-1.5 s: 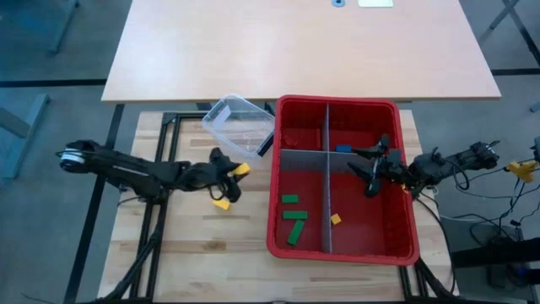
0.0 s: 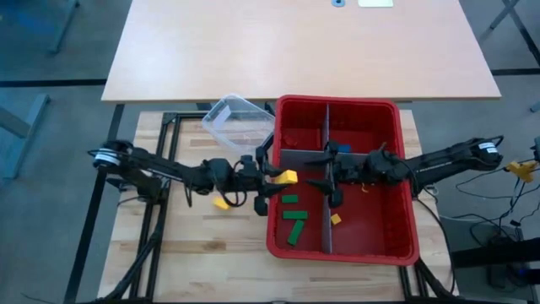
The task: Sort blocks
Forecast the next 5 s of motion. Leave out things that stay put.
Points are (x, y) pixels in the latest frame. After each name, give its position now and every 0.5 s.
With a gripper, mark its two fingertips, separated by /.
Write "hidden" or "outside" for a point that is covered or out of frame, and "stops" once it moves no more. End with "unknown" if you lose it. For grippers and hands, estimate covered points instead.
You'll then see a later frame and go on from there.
yellow block: (285, 177) (287, 172) (288, 169) (288, 170) (289, 170) (290, 169) (296, 165) (312, 154) (336, 162) (346, 171) (340, 183)
robot's left gripper: (292, 174)/(292, 182) (294, 164)/(295, 172) (294, 164)/(295, 172) (295, 167)/(295, 174) stops
robot's right gripper: (306, 178)/(305, 162) (301, 182)/(300, 167) (294, 183)/(292, 168) (284, 184)/(282, 168) (283, 178)/(282, 165) (284, 175)/(284, 167) (287, 172)/(287, 165) (303, 165)/(303, 157) (335, 167)/(336, 161) (344, 184)/(344, 178) (343, 187)/(345, 176)

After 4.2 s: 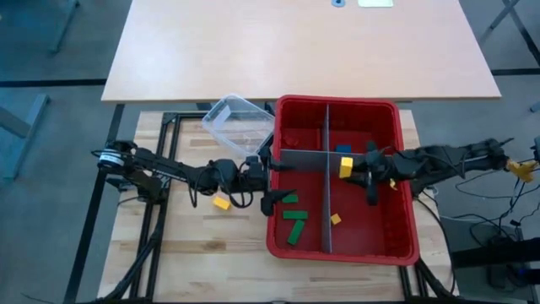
yellow block: (346, 167) (346, 174) (336, 189) (332, 195) stops
robot's left gripper: (297, 168)/(299, 187) (297, 169)/(299, 188) (296, 170)/(297, 189) (289, 169)/(290, 188) (289, 171)/(290, 190) (288, 173)/(289, 191) (283, 174)/(283, 193) (247, 167)/(250, 184) (222, 184)/(227, 198) (218, 194)/(218, 208) (219, 196)/(217, 210)
robot's right gripper: (343, 177)/(343, 170) (343, 184)/(344, 178) (341, 184)/(343, 172) (349, 168)/(351, 157) (348, 147)/(352, 139) (343, 126)/(347, 121) (337, 148)/(337, 143) (335, 151)/(334, 149) (335, 149)/(334, 143) (335, 151)/(333, 138) (335, 150)/(333, 138)

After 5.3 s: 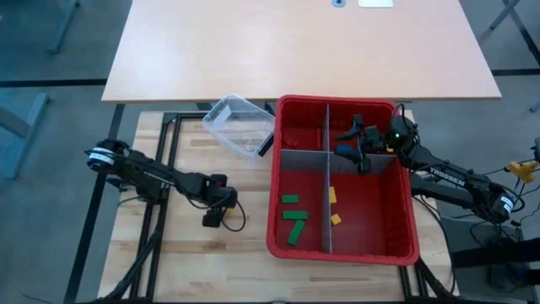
yellow block: (227, 204) (226, 203) (242, 182) (267, 168) (290, 166) stops
robot's left gripper: (224, 198)/(222, 211) (222, 204)/(222, 209) (244, 182)/(244, 188) (270, 165)/(272, 172) (295, 164)/(297, 172) (296, 160)/(298, 167) (296, 160)/(298, 167) (295, 161)/(297, 168) stops
robot's right gripper: (335, 150)/(333, 138) (335, 150)/(333, 138) (336, 149)/(334, 138) (332, 148)/(330, 139) (313, 157)/(309, 146) (300, 165)/(296, 153) (298, 170)/(292, 159) (293, 171)/(287, 160) (280, 175)/(274, 163) (277, 173)/(274, 167) (279, 174)/(276, 168)

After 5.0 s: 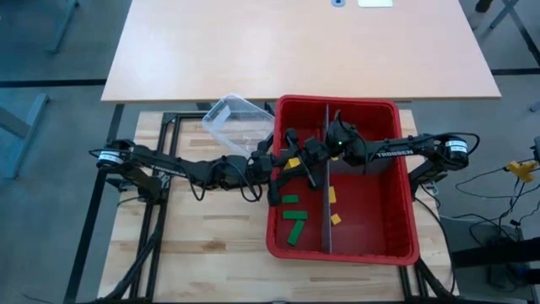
yellow block: (292, 164) (306, 162) (327, 162) (345, 164) (348, 174) (351, 183) (353, 189) stops
robot's right gripper: (279, 174)/(276, 168) (289, 173)/(287, 167) (307, 169)/(306, 163) (327, 169)/(326, 164) (330, 174)/(329, 168) (329, 170)/(329, 163) (341, 155)/(342, 151) (347, 156)/(348, 150) (346, 155)/(349, 145) (345, 156)/(347, 150) (344, 157)/(344, 157)

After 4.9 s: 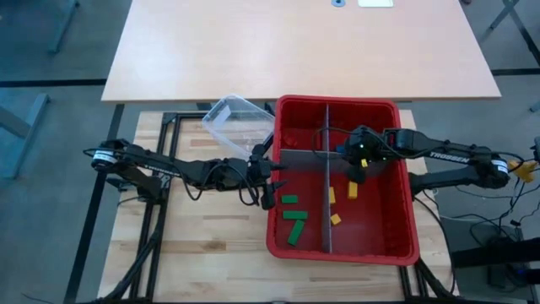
grey divider panel: (337, 161) (336, 156) (335, 148) (333, 144) (330, 149) (326, 152) (325, 159) (317, 162) (312, 161) stops
robot's left gripper: (289, 168)/(292, 179) (289, 168)/(291, 178) (289, 169)/(291, 179) (282, 157)/(286, 169) (281, 156)/(285, 167) (268, 149)/(273, 161) (264, 145)/(271, 160) (270, 150)/(274, 162) (273, 158)/(274, 159) (253, 153)/(253, 153) (252, 159)/(252, 160)
robot's right gripper: (344, 157)/(344, 156) (346, 150)/(346, 150) (350, 141)/(350, 141) (358, 138)/(358, 138) (360, 143)/(360, 143) (356, 153)/(356, 153) (352, 156)/(352, 156) (344, 159)/(344, 159) (338, 160)/(338, 160) (344, 157)/(344, 157) (340, 156)/(340, 156)

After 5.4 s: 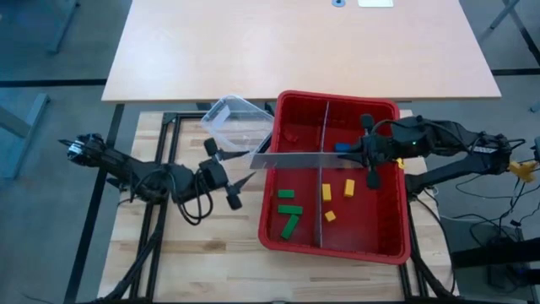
grey divider panel: (310, 160) (308, 163) (306, 165) (305, 163) (293, 160) (268, 156) (242, 152) (224, 154) (218, 164) (210, 169) (208, 182)
clear plastic box: (240, 127) (240, 127) (240, 127) (240, 127) (239, 127) (239, 128) (238, 129) (236, 133) (230, 142) stops
robot's left gripper: (250, 152)/(257, 169) (260, 145)/(266, 165) (273, 162)/(273, 163) (273, 162)/(273, 162) (268, 157)/(268, 157) (245, 147)/(245, 147) (207, 142)/(207, 142) (188, 164)/(188, 164) (183, 173)/(183, 173) (187, 173)/(187, 173) (176, 195)/(176, 195)

